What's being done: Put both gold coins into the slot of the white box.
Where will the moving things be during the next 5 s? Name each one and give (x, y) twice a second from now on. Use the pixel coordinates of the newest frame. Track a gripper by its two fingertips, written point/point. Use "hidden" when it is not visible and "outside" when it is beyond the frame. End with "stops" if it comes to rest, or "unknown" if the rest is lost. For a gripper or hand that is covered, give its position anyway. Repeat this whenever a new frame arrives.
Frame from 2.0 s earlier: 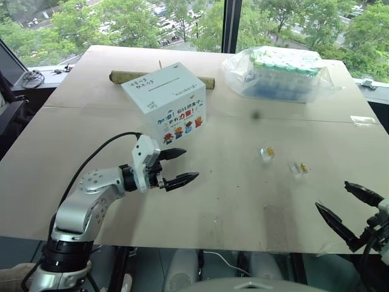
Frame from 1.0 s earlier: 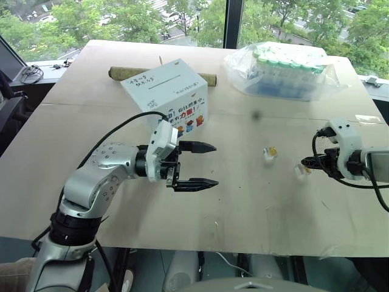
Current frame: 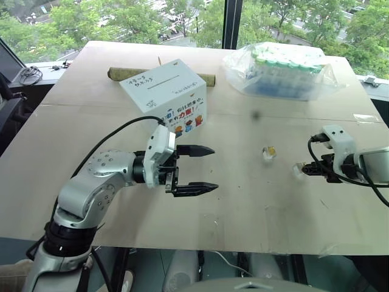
gold coin: (304, 168) (306, 167) (307, 167) (297, 159) (270, 141) (252, 130) (250, 131) (250, 130) (250, 133) (244, 134) (219, 86)
left gripper: (215, 152)/(219, 186) (214, 151)/(219, 184) (214, 151)/(218, 183) (220, 146)/(224, 176) (238, 136)/(238, 160) (247, 127)/(247, 145) (247, 130)/(251, 136) (249, 126)/(253, 134) (250, 128)/(252, 136) (243, 130)/(245, 134) (217, 83)/(219, 85)
right gripper: (301, 170)/(304, 165) (305, 168)/(307, 164) (308, 167)/(309, 163) (298, 159)/(300, 155) (273, 141)/(274, 137) (255, 130)/(256, 125) (253, 131)/(254, 125) (254, 133)/(255, 128) (253, 135)/(254, 129) (253, 136)/(252, 130) (252, 126)/(272, 94)

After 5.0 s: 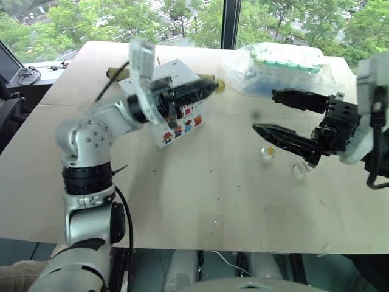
gold coin: (219, 86) (160, 68) (167, 77) hidden hidden hidden hidden hidden hidden hidden hidden
gold coin: (270, 151) hidden (270, 151) (270, 151) (270, 151) (270, 151) (270, 151) (270, 151) (272, 150) (271, 143) (253, 120)
left gripper: (217, 83)/(219, 85) (159, 64)/(162, 67) (166, 74)/(168, 77) (161, 72)/(169, 82) (202, 110)/(201, 127) (210, 147)/(211, 167) (208, 148)/(209, 168) (205, 144)/(207, 164) (206, 143)/(208, 162) (210, 141)/(213, 158) (227, 128)/(231, 141)
right gripper: (252, 126)/(272, 94) (248, 139)/(273, 105) (249, 148)/(276, 115) (252, 149)/(278, 116) (271, 147)/(292, 136) (269, 148)/(272, 145) (270, 150)/(272, 146) (267, 149)/(270, 146) (271, 147)/(273, 144) (271, 141)/(272, 138) (253, 118)/(254, 114)

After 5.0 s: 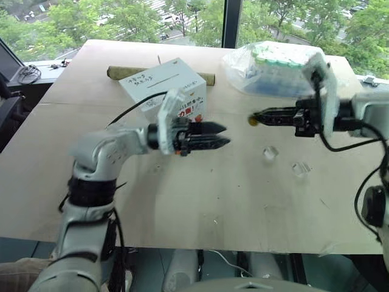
gold coin: (253, 120) (247, 127) (240, 123) (209, 102) (164, 79) (160, 77) (160, 77) (160, 78) (160, 78) (160, 78) hidden
left gripper: (227, 128)/(231, 141) (246, 121)/(249, 131) (240, 123)/(244, 128) (209, 104)/(212, 107) (166, 80)/(168, 83) (161, 78)/(163, 81) (161, 78)/(164, 80) (161, 79)/(164, 82) (161, 79)/(163, 82) (160, 79)/(162, 82) (159, 77)/(165, 86)
right gripper: (253, 118)/(254, 114) (248, 125)/(249, 120) (249, 126)/(251, 116) (256, 129)/(271, 100) (255, 126)/(278, 91) (250, 130)/(275, 96) (250, 131)/(274, 98) (251, 135)/(273, 102) (249, 137)/(272, 102) stops

